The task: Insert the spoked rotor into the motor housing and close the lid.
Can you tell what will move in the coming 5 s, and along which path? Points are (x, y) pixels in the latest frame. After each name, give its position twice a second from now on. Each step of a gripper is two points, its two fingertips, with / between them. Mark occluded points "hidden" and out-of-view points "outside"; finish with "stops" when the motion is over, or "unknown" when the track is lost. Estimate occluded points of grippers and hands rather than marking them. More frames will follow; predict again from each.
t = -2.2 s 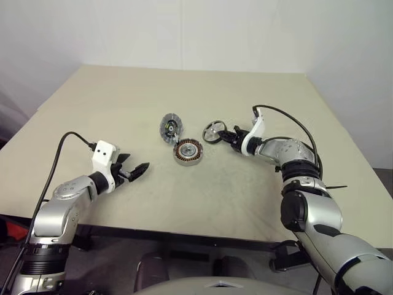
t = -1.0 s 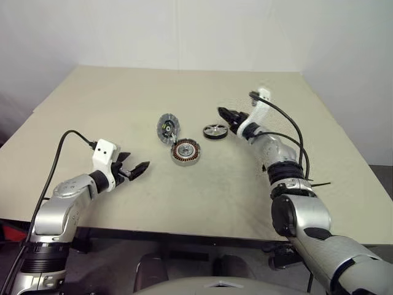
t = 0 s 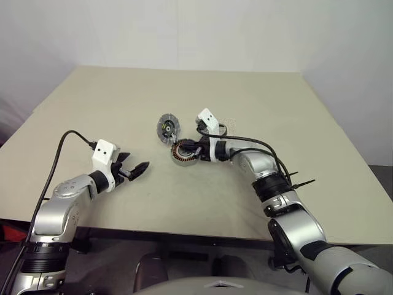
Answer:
left gripper: (131, 153)/(150, 162) (130, 154)/(149, 163) (130, 154)/(149, 163) (128, 154)/(147, 162) (127, 154)/(146, 162) (126, 154)/(145, 162) (125, 154)/(144, 162) (125, 152)/(144, 160) (122, 152)/(141, 160) stops
right gripper: (179, 146)/(183, 148) (179, 147)/(182, 149) (182, 146)/(185, 149) (184, 144)/(187, 147) (186, 141)/(189, 144) (187, 139)/(190, 143) (184, 138)/(187, 142) (185, 142)/(188, 145) (185, 148)/(189, 151) (185, 149)/(189, 151) (190, 150)/(192, 153)

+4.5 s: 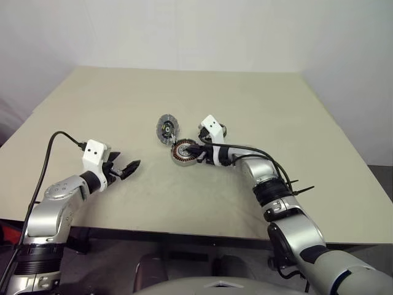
right gripper: (185, 149)/(189, 151) (190, 150)/(192, 153) (193, 151)/(195, 154) (193, 149)/(196, 152) (190, 152)/(192, 155) (189, 152)/(191, 155) (185, 155)/(186, 159) (184, 155)/(186, 159) stops

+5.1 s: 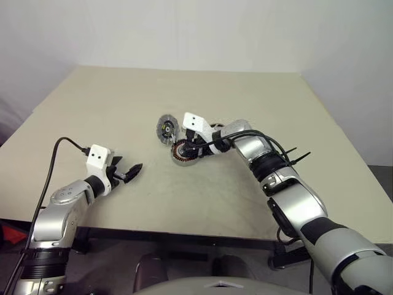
right gripper: (182, 153)/(185, 155) (178, 154)/(181, 157) (176, 155)/(179, 158) (178, 155)/(181, 157) (182, 153)/(184, 155) (185, 153)/(187, 155) (186, 150)/(189, 153) (184, 147)/(188, 149) (184, 146)/(187, 148) (197, 123)/(201, 126) (213, 121)/(218, 125)

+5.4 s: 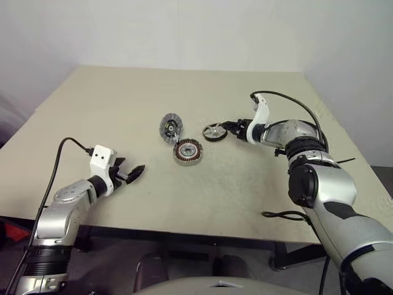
spoked rotor: (215, 132) (215, 133) (212, 130) (204, 128) (194, 137) (189, 142) (188, 145) stops
right gripper: (219, 125)/(223, 128) (216, 132)/(219, 136) (212, 131)/(215, 135) (206, 129)/(208, 133) (197, 138)/(199, 142) (192, 142)/(193, 147) (191, 144)/(193, 149) (190, 145)/(192, 151) (191, 144)/(193, 149) (192, 142)/(195, 147) (194, 141)/(197, 146)

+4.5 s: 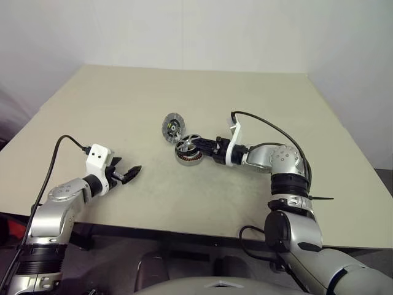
spoked rotor: (189, 146) (190, 146) (192, 147) (192, 147) (194, 141) (201, 132) (211, 131) (210, 131) stops
round motor housing with copper coils: (189, 152) (191, 151) (192, 151) (192, 149) (195, 143) (201, 134) (211, 133) (210, 133) stops
round grey motor lid: (173, 128) (173, 129) (173, 131) (168, 134) (173, 126) (181, 118) (192, 116) stops
left gripper: (122, 158)/(141, 166) (123, 157)/(142, 165) (124, 155)/(143, 164) (124, 155)/(143, 163) (124, 155)/(143, 163) (124, 155)/(143, 163) (124, 155)/(143, 163) (125, 155)/(144, 163) (127, 157)/(146, 165) (128, 157)/(148, 164) (134, 152)/(153, 160)
right gripper: (192, 142)/(195, 147) (194, 141)/(197, 146) (197, 141)/(199, 145) (198, 136)/(200, 141) (199, 134)/(201, 138) (204, 129)/(208, 133) (214, 127)/(217, 132) (215, 125)/(217, 130) (206, 124)/(209, 128) (202, 131)/(206, 133) (201, 136)/(206, 136)

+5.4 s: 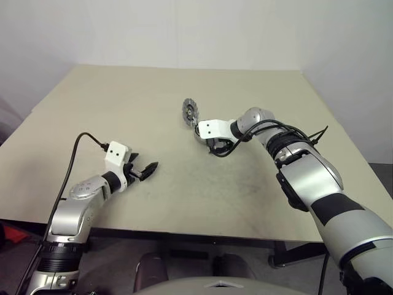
spoked rotor: (207, 131) (207, 131) (207, 131) (209, 130) (209, 130) (212, 131) (202, 147) (191, 155) (184, 148) (184, 149) (186, 151)
round motor housing with copper coils: (207, 133) (207, 133) (207, 133) (209, 132) (209, 132) (212, 133) (202, 149) (191, 157) (184, 151) (184, 152) (186, 153)
round grey motor lid: (190, 113) (190, 112) (190, 112) (195, 110) (196, 107) (204, 106) (190, 124) (180, 130) (186, 127) (189, 125) (190, 125)
right gripper: (206, 141)/(210, 139) (209, 139)/(214, 137) (209, 139)/(214, 137) (208, 138)/(212, 135) (207, 139)/(211, 132) (209, 141)/(213, 132) (204, 158)/(208, 147) (191, 167)/(194, 157) (175, 154)/(180, 147) (170, 150)/(174, 144) (183, 151)/(181, 138)

